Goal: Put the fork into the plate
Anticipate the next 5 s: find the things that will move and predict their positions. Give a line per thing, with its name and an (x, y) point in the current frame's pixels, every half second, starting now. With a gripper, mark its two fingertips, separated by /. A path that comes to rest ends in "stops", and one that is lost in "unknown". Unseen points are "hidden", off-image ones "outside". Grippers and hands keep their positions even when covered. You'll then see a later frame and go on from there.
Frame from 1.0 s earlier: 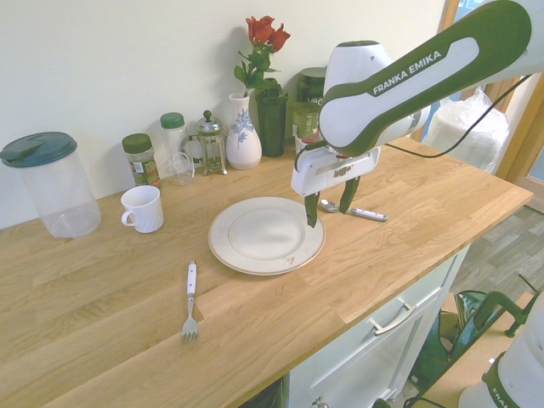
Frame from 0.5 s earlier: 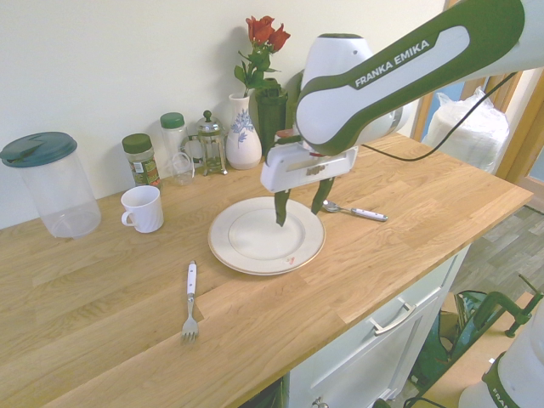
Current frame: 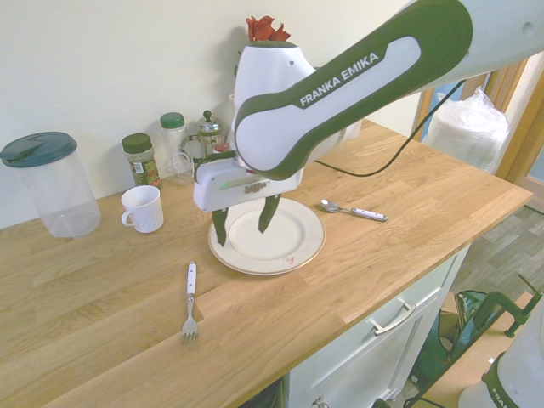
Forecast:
fork with white handle: (190, 301) (190, 301) (190, 301) (190, 301) (191, 301) (193, 300) (194, 300) (196, 263) (239, 228) (258, 239) (264, 241)
robot gripper: (223, 247)/(261, 233) (182, 279)/(226, 262) (182, 296)/(227, 278) (180, 302)/(225, 284) (179, 304)/(219, 288) (183, 302)/(208, 292) (188, 299)/(197, 295) (190, 260)/(198, 259) (233, 226)/(240, 224) (252, 237)/(260, 235) (259, 241)/(266, 239)

